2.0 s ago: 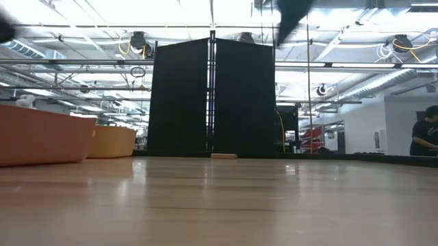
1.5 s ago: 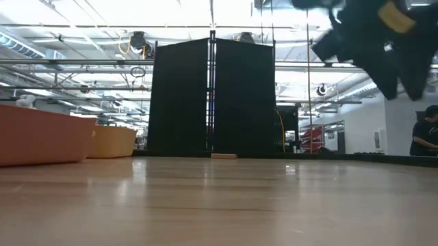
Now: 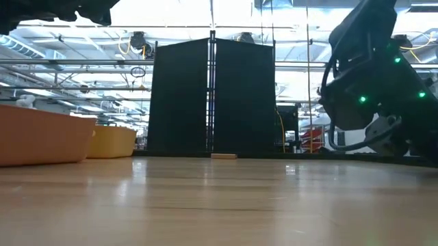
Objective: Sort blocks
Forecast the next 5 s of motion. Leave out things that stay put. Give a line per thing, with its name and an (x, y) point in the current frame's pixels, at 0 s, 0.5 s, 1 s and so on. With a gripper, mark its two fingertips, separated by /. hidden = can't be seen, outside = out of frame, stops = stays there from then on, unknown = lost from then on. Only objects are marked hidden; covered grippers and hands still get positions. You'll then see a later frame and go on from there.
long wooden block: hidden hidden (351, 127) (243, 43) (179, 4) (168, 2) (170, 3) (171, 5) (44, 10) hidden hidden
robot's left gripper: outside outside outside (120, 2)/outside (137, 3)/outside (180, 8)/outside (184, 6)/outside (183, 0)/outside (108, 23)/(99, 12) outside outside
robot's right gripper: outside outside (377, 140)/(368, 140) (241, 34)/(240, 40) outside outside outside outside outside/(206, 1) (189, 22)/(192, 32) (190, 29)/(193, 37)

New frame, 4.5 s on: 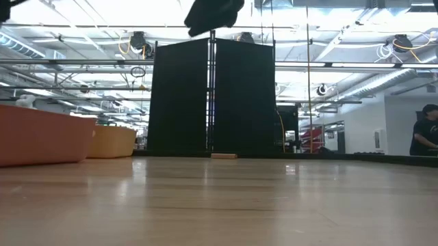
wooden block: (224, 156) (224, 156) (224, 156) (224, 156) (224, 156) (224, 156) (222, 156) (235, 156) (277, 159) (287, 159) (287, 159)
robot's left gripper: outside outside outside (122, 19)/(110, 15) (119, 11)/(108, 3) (126, 16)/(118, 11) (127, 14)/(120, 8) (127, 13)/(120, 8) (127, 17)/(119, 12) (126, 23)/(117, 18) (127, 25)/(118, 18)
robot's right gripper: (189, 22)/(192, 32) (190, 29)/(193, 37) (196, 48)/(201, 52) (218, 108)/(225, 109) (224, 140)/(232, 141) (234, 139)/(239, 140) (233, 153)/(233, 153) (241, 156)/(241, 156) (294, 151)/(294, 151) (299, 129)/(300, 129) (285, 151)/(292, 151)

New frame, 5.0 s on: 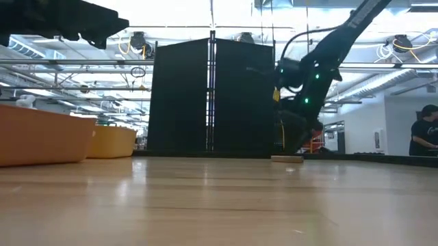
wooden block: (287, 159) (286, 159) (253, 119) hidden (216, 1) (217, 1) (218, 2) (146, 30) hidden hidden hidden
robot's left gripper: (127, 25)/(118, 18) (131, 31)/(122, 25) (135, 16)/(126, 4) (163, 10)/outside outside outside outside (182, 3)/outside (6, 57)/(6, 46) outside outside
robot's right gripper: (285, 151)/(292, 151) (288, 165)/(294, 164) (277, 144)/(279, 144) (216, 26)/(215, 33) outside outside outside outside/(212, 12) (213, 20)/(215, 30) (211, 12)/(213, 22) (211, 13)/(213, 22)

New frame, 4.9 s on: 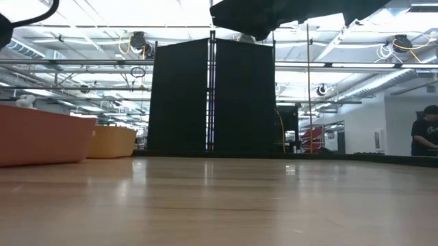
robot's left gripper: outside outside outside (91, 117)/(82, 113) (100, 127)/(95, 128) (139, 44)/(135, 36) (109, 40)/(104, 32) (115, 61)/(113, 57) (118, 66)/(116, 62) stops
robot's right gripper: (211, 12)/(213, 22) (211, 12)/(213, 22) (211, 11)/(213, 22) outside/(209, 6) (206, 1)/(210, 13) outside (256, 33)/(256, 33) (300, 62)/(300, 62) (304, 69)/(304, 69) (329, 93)/(329, 93) (339, 103)/(339, 103)

